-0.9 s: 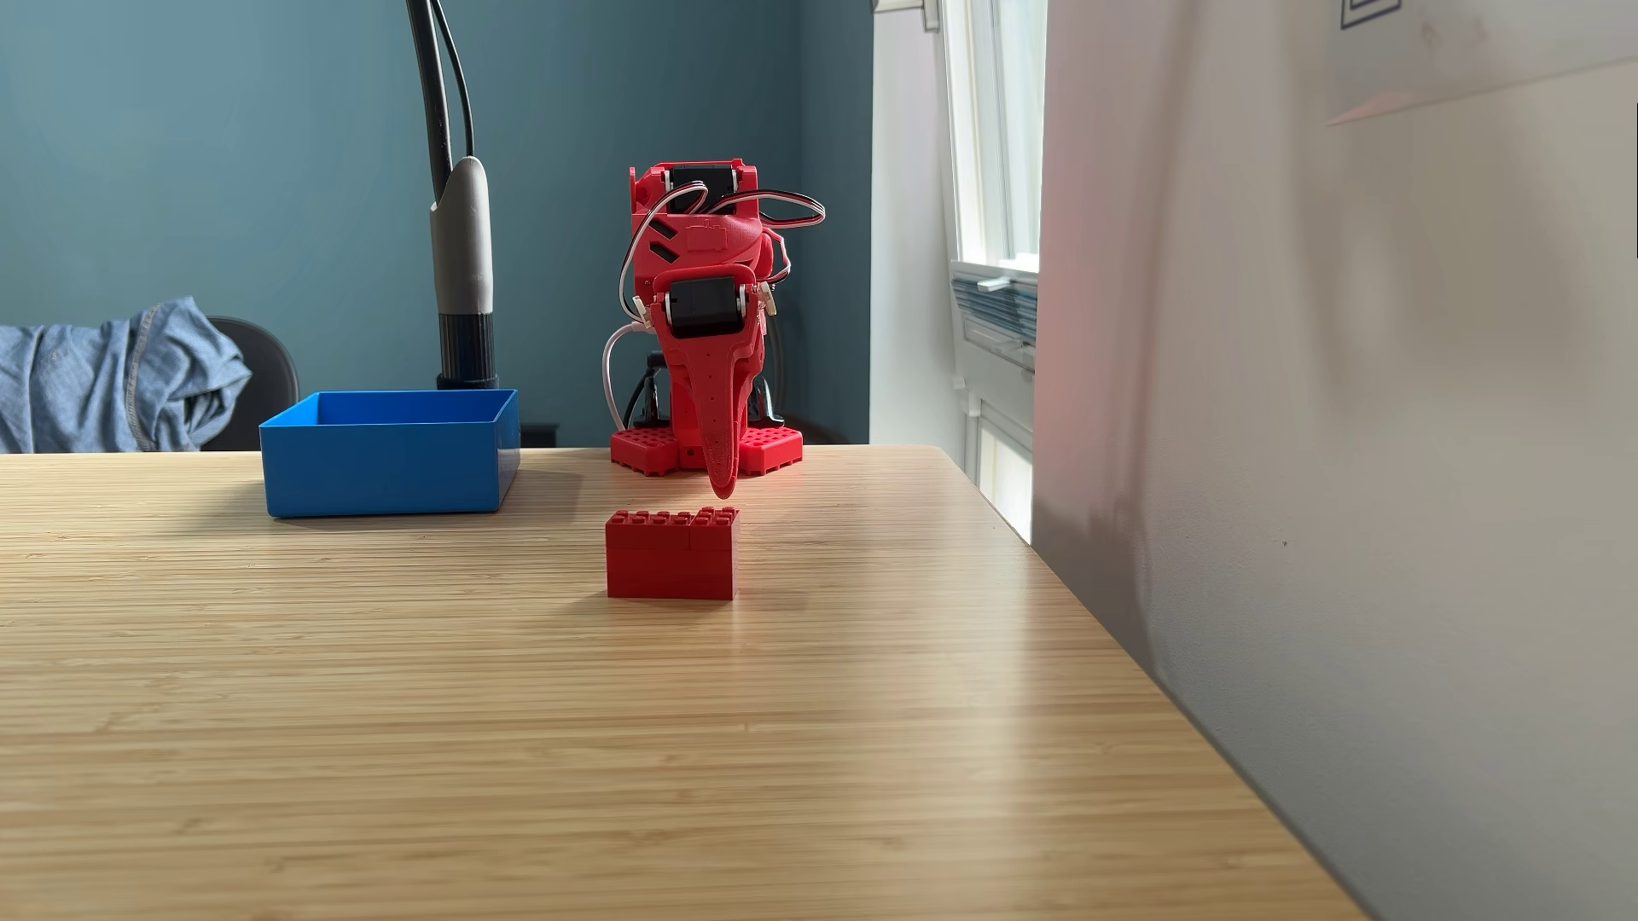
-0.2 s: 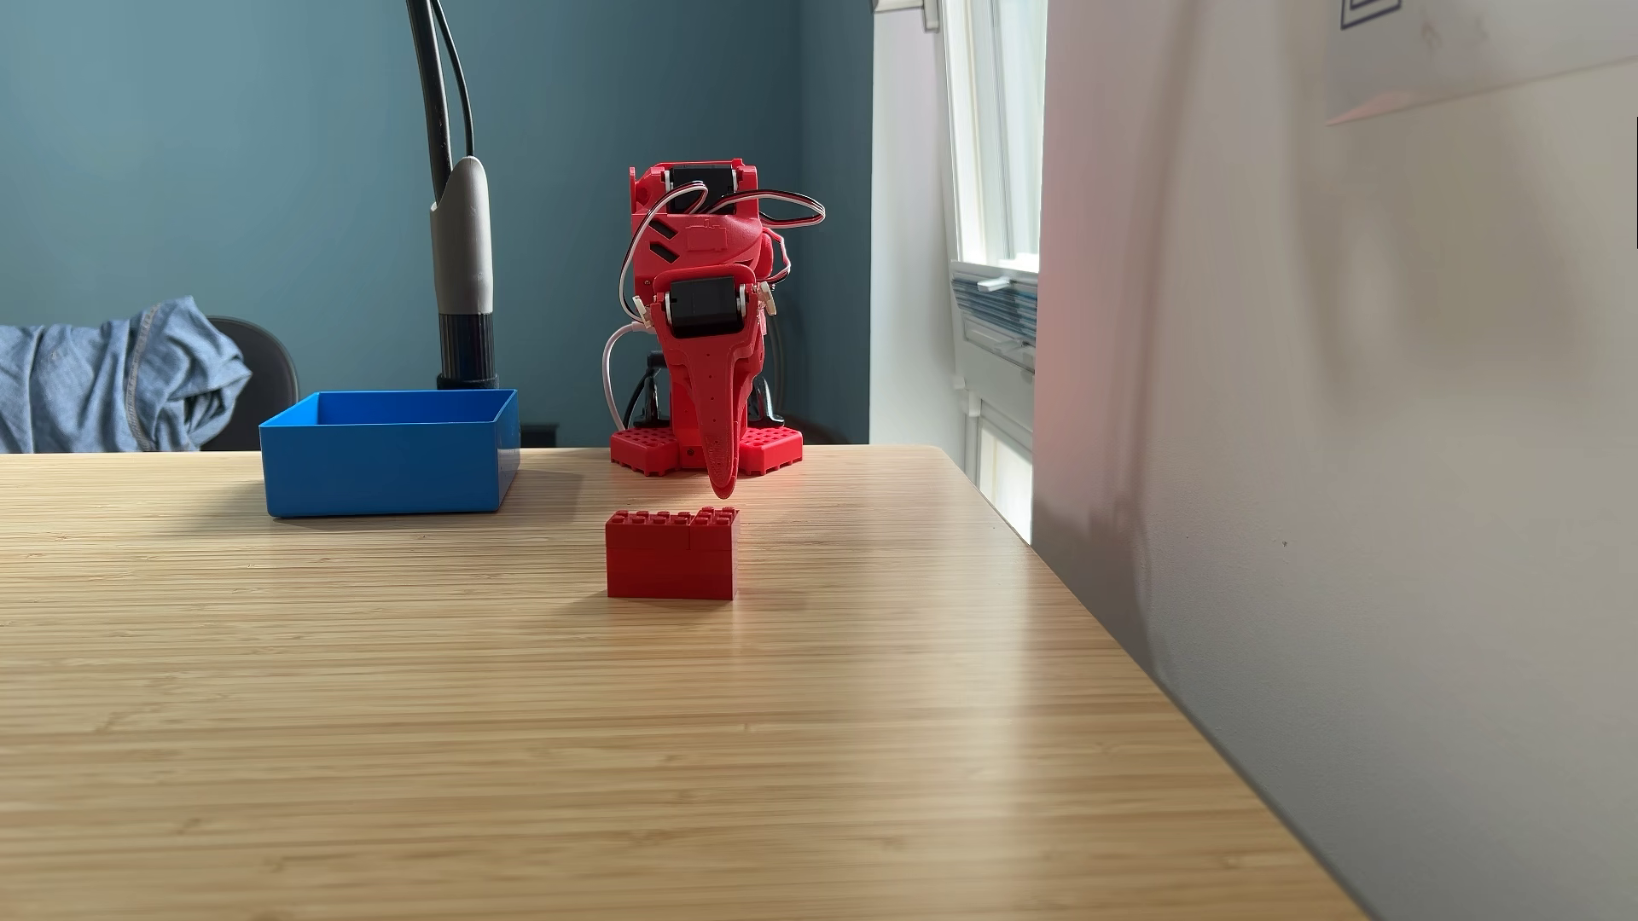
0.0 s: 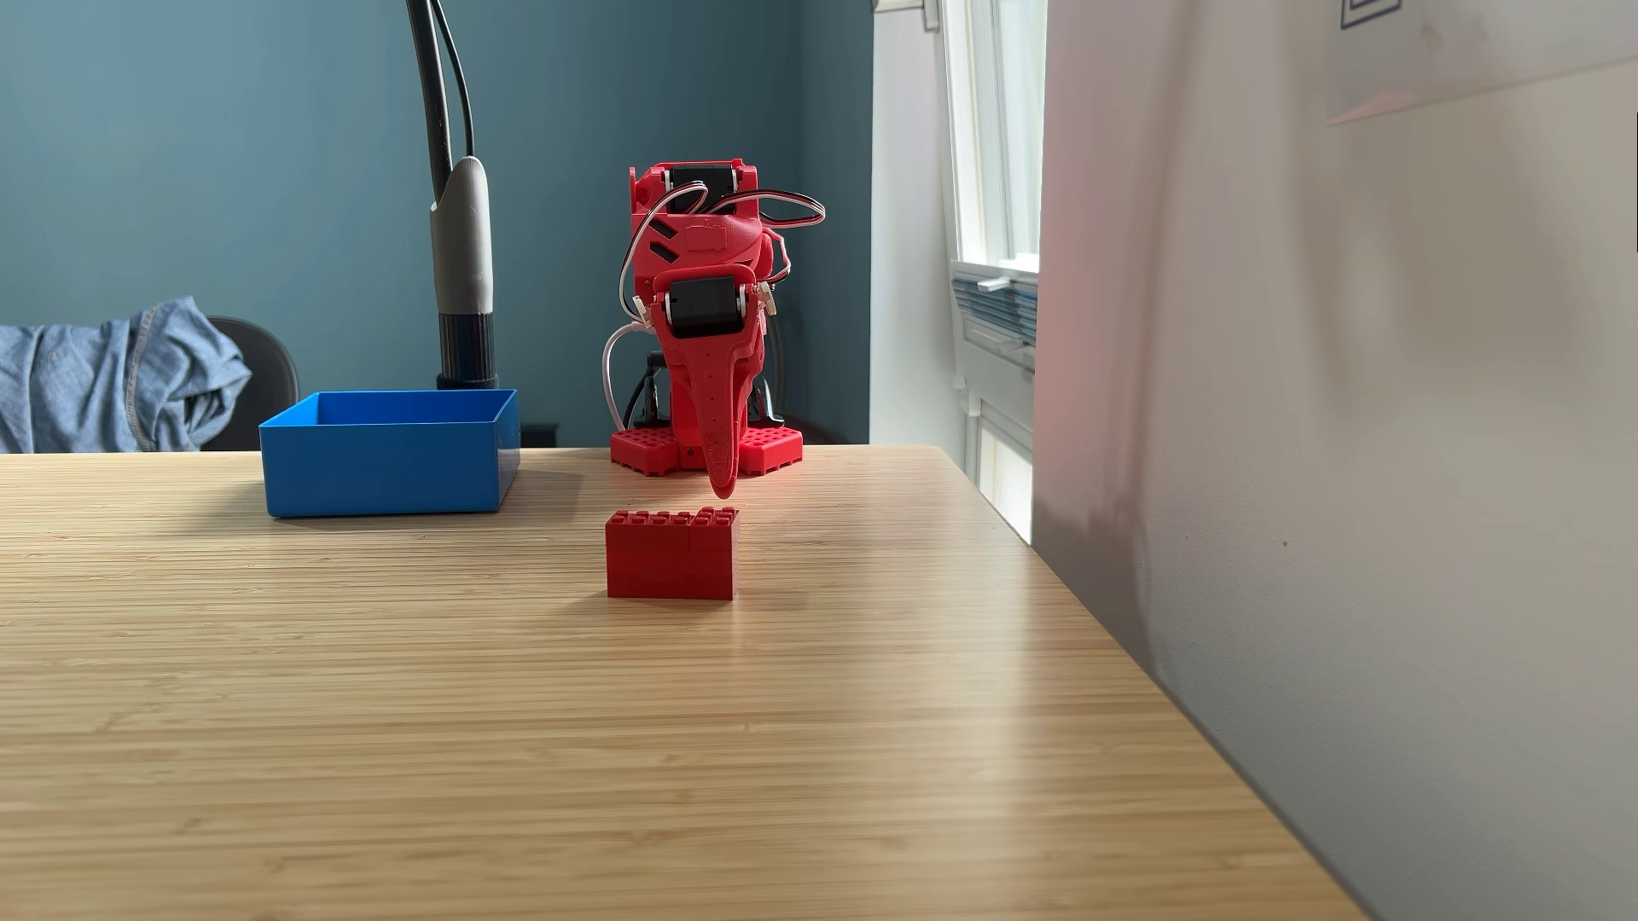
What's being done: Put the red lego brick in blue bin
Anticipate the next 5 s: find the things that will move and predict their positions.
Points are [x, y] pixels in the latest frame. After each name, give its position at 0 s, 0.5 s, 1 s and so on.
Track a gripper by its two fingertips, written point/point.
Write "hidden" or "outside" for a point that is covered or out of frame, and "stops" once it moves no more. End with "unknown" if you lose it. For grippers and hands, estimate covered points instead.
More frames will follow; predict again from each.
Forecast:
red lego brick: [671, 555] [671, 555] [671, 555] [671, 555] [671, 555] [671, 555] [671, 555] [673, 553] [665, 528] [572, 438] [458, 333]
gripper: [725, 520]/[725, 520] [725, 520]/[725, 520] [726, 524]/[717, 515] [732, 463]/[711, 415] [691, 424]/[649, 380] [661, 491]/[605, 477] [660, 562]/[611, 575] [689, 601]/[671, 609] [688, 577]/[676, 584] [604, 468]/[588, 476] [460, 354]/[439, 357]

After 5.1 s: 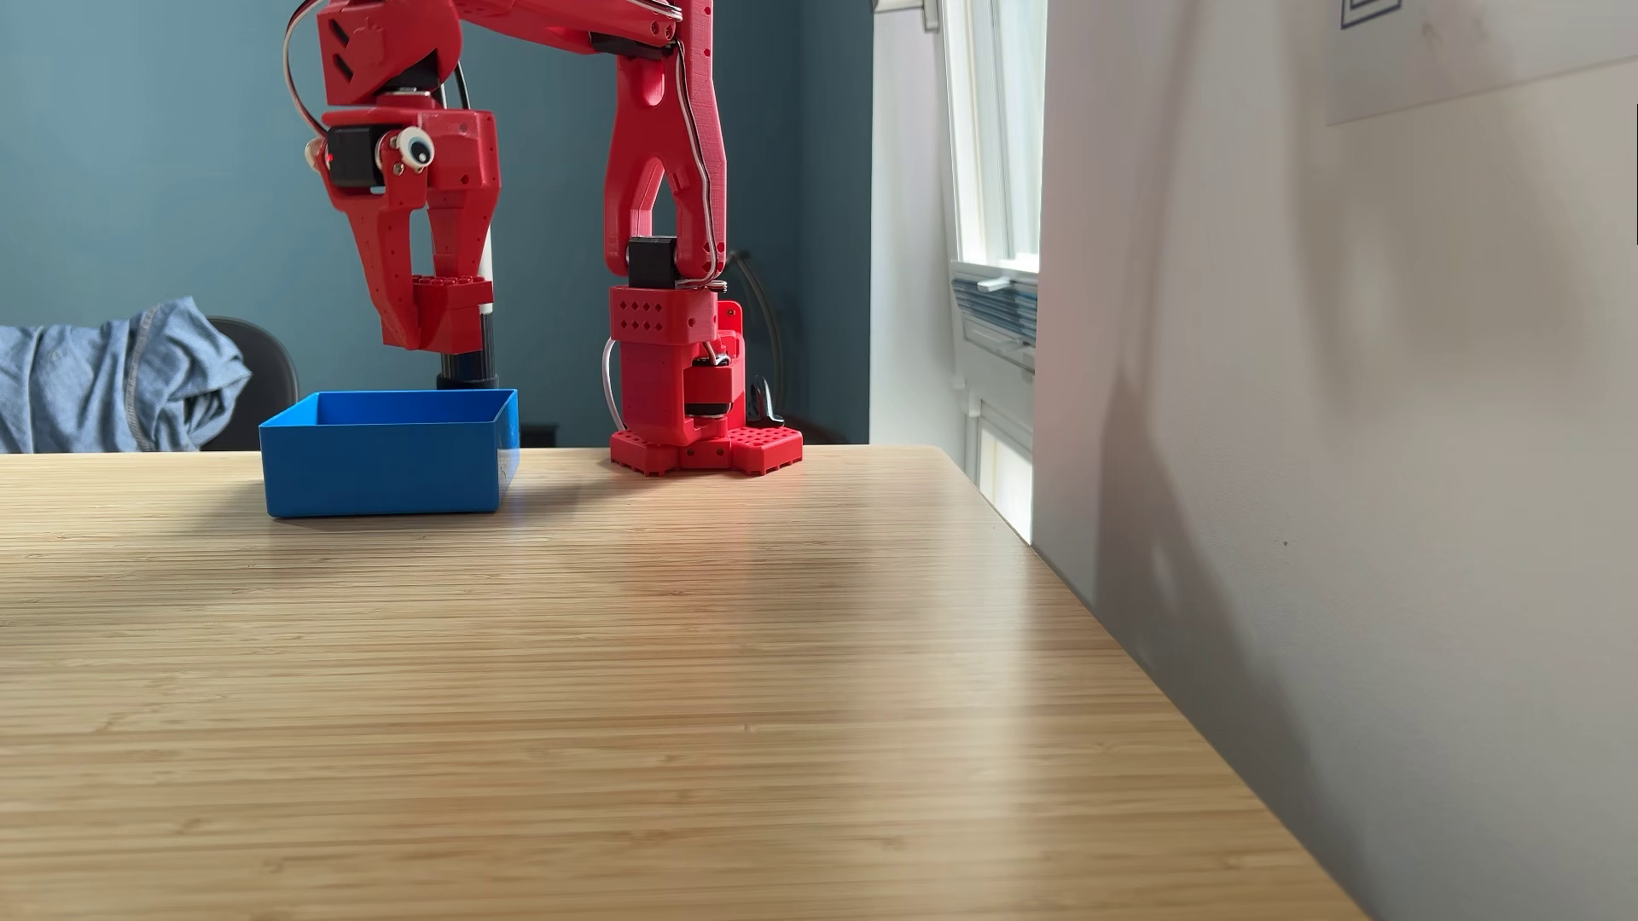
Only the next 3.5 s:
red lego brick: [435, 312] [407, 328] [415, 412] hidden hidden hidden hidden hidden
gripper: [453, 357]/[432, 361] [423, 365]/[404, 370] [436, 442]/[418, 448] [436, 453]/[399, 465] [415, 358]/[405, 361] [494, 349]/[494, 349] [671, 376]/[671, 376] [719, 402]/[719, 402]

